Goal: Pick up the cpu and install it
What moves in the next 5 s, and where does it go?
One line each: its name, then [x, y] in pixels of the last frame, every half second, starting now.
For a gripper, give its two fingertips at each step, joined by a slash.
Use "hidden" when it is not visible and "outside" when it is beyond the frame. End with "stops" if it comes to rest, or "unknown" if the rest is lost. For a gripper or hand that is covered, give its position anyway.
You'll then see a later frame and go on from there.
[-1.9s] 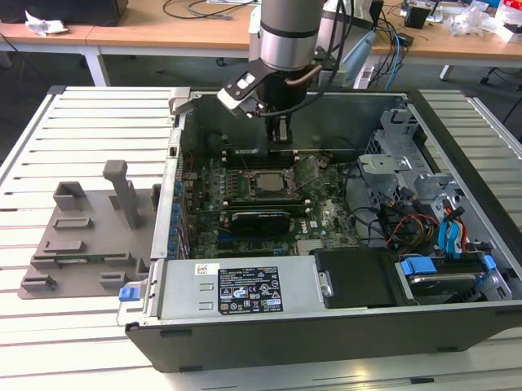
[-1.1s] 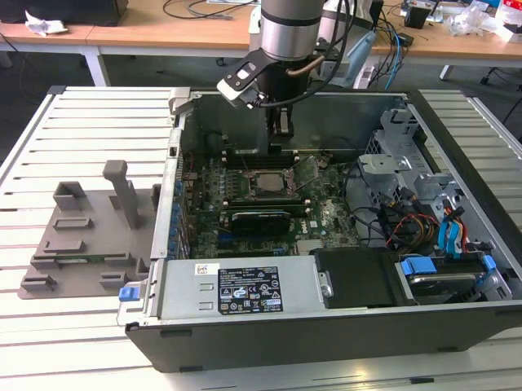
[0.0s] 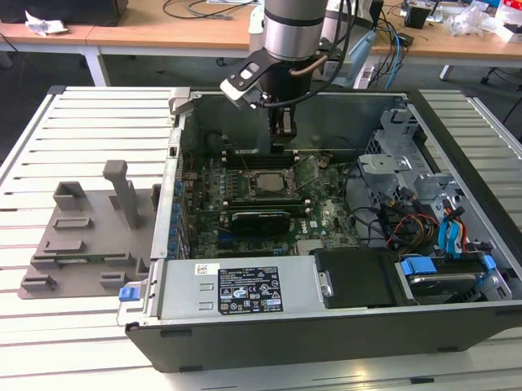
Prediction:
gripper: [276, 153]/[276, 153] [284, 153]/[284, 152] [292, 153]/[292, 152] [308, 152]/[308, 152] [319, 152]/[319, 152] [324, 153]/[324, 153] [327, 159]/[327, 158] [326, 165]/[326, 165] [325, 167]/[325, 167] stops

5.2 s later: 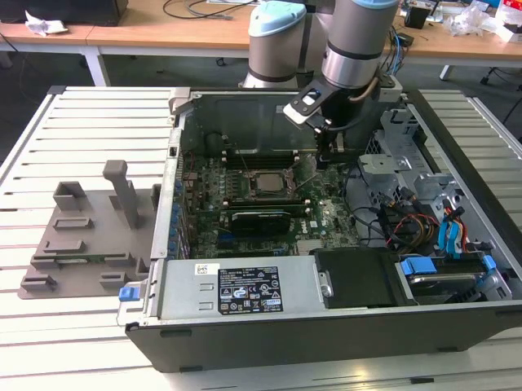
metal CPU socket retention bracket: [303, 172] [299, 171] [295, 170] [292, 170] [290, 169] [284, 172] [274, 178] [271, 180] stops
gripper: [319, 167]/[319, 167] [317, 167]/[317, 167] [308, 167]/[308, 167] [303, 168]/[303, 167] [301, 168]/[301, 167] [298, 168]/[298, 167] [296, 168]/[296, 168] [291, 169]/[291, 169] [283, 172]/[283, 172] [276, 175]/[276, 175] [265, 180]/[265, 180]

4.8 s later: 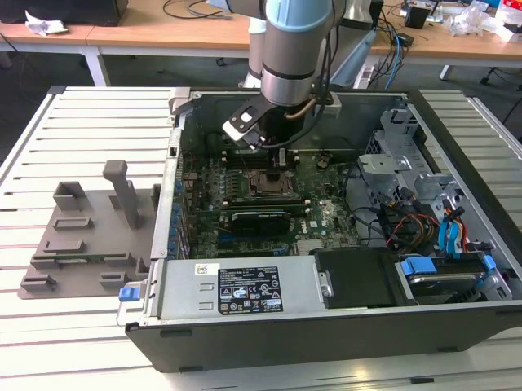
gripper: [271, 179]/[271, 179] [261, 181]/[261, 181] [260, 182]/[260, 182] [263, 182]/[263, 182] [267, 180]/[267, 180] [269, 180]/[269, 179] [270, 177]/[270, 177] [270, 175]/[270, 175] [270, 172]/[270, 172] [271, 168]/[271, 168] [271, 163]/[271, 162]

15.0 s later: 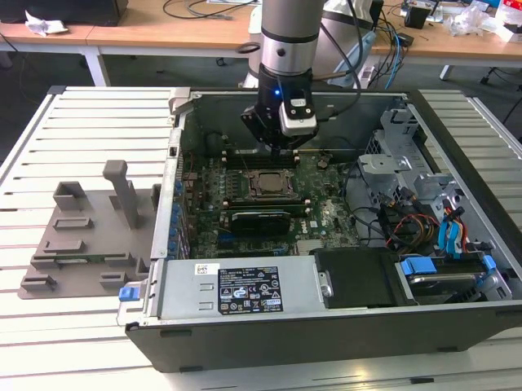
gripper: [275, 162]/[275, 162] [276, 162]/[275, 162] [276, 162]/[276, 162] [276, 162]/[276, 162] [276, 162]/[276, 162] [277, 162]/[276, 162] [277, 162]/[277, 162] [277, 160]/[276, 160] [277, 160]/[276, 160] [269, 160]/[269, 160] [260, 160]/[259, 160]

